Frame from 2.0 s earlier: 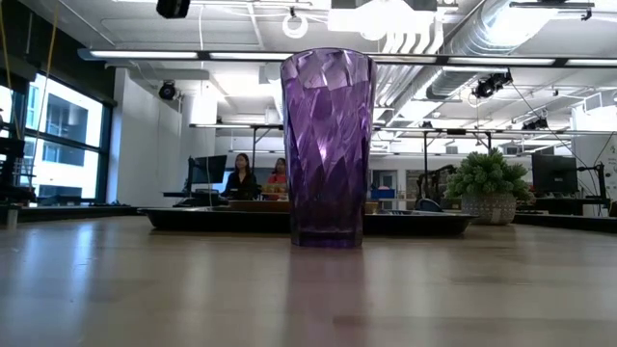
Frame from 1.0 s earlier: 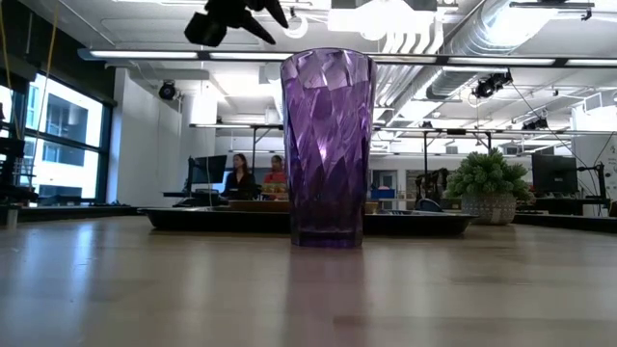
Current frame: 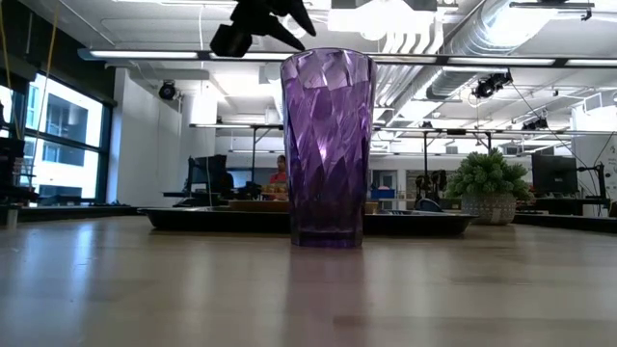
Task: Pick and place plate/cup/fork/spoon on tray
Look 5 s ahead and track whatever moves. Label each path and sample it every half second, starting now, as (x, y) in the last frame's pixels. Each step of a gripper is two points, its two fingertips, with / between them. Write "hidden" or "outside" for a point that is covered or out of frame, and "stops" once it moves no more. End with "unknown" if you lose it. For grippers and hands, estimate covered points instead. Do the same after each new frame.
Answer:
robot's left gripper: (304, 49)/(312, 38) (291, 63)/(300, 53) (328, 29)/(335, 13) (342, 1)/outside outside outside (341, 40)/(351, 24) (315, 58)/(325, 45) (308, 92)/(317, 81) (298, 106)/(307, 97) (300, 113)/(304, 110)

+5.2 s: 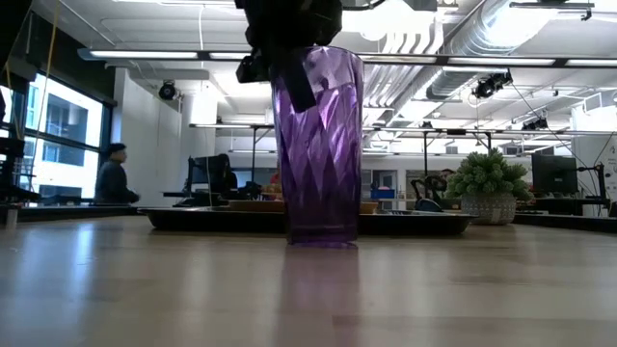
purple faceted plastic cup: (319, 144) (315, 120) (285, 118) (258, 120) (246, 139) (233, 157) (234, 166) (235, 171) (234, 175) stops
robot's left gripper: (303, 110)/(304, 110) (300, 95)/(300, 95) (269, 80)/(269, 79) (247, 95)/(247, 95) (226, 110)/(226, 109) (222, 128)/(223, 128) (224, 140)/(224, 140) (223, 141)/(223, 141) (224, 149)/(224, 149) (221, 149)/(224, 149) (221, 143)/(224, 143)

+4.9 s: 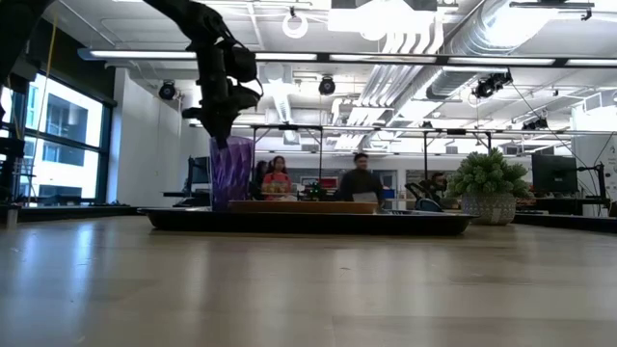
robot's left gripper: (221, 146)/(224, 145) (219, 132)/(222, 132) (221, 82)/(224, 81) (257, 2)/outside (228, 16)/(226, 10) (179, 41)/(176, 35) (165, 79)/(164, 75) (166, 109)/(166, 106) stops
robot's right gripper: outside outside outside outside outside outside outside outside outside outside (468, 17)/(465, 29)

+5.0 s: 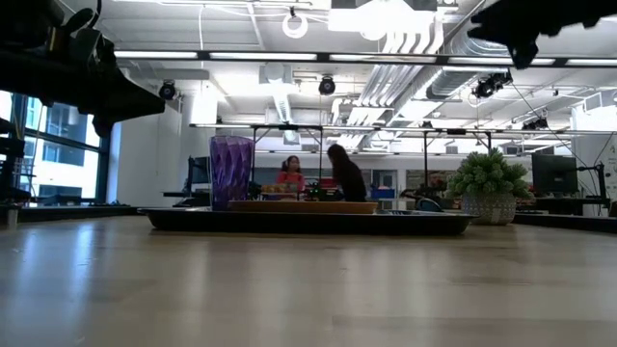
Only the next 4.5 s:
robot's right gripper: (468, 17)/(465, 29) (474, 67)/(470, 77) (487, 92)/(479, 104) (480, 116)/(476, 127) stops

